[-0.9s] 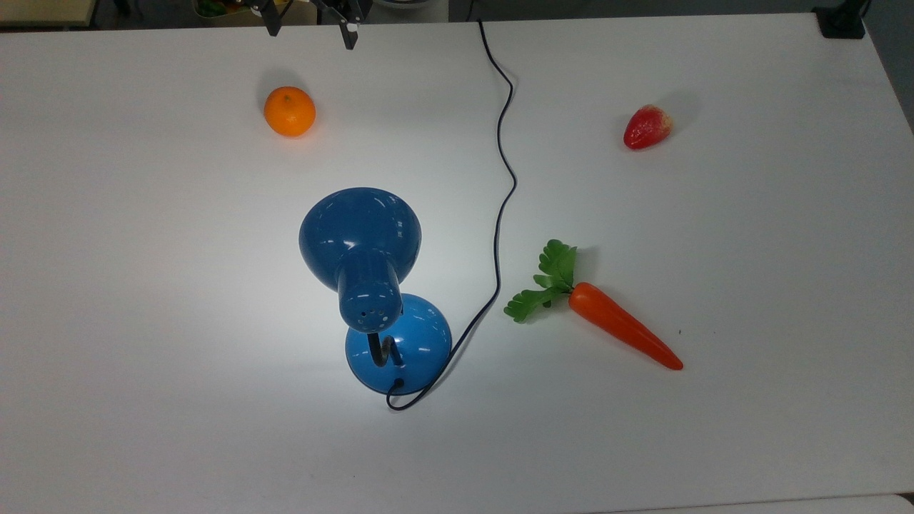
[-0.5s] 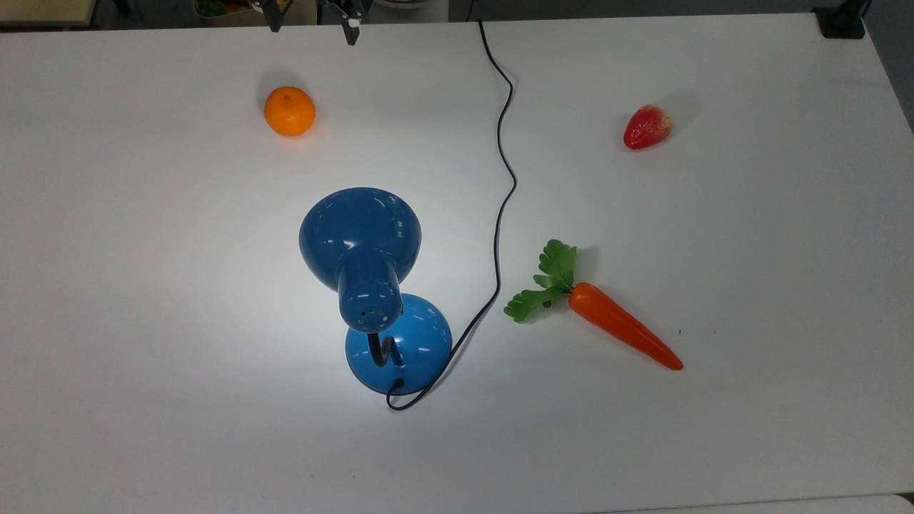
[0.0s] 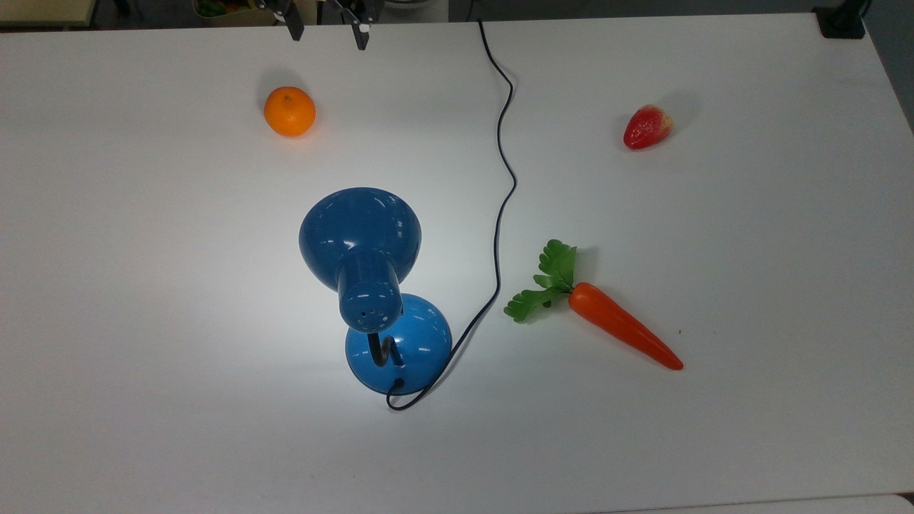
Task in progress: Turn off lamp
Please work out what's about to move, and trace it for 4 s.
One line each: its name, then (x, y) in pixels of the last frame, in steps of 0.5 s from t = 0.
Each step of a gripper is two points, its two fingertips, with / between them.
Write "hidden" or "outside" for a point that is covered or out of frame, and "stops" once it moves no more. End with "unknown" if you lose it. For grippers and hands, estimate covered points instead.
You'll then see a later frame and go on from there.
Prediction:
gripper: (300, 39)/(358, 46) (350, 72)/(351, 72) (381, 166)/(381, 166) (401, 237)/(401, 237) (395, 282)/(396, 282) (397, 303)/(398, 303) (398, 308)/(399, 308) (404, 303)/(404, 303) (404, 293)/(405, 293)

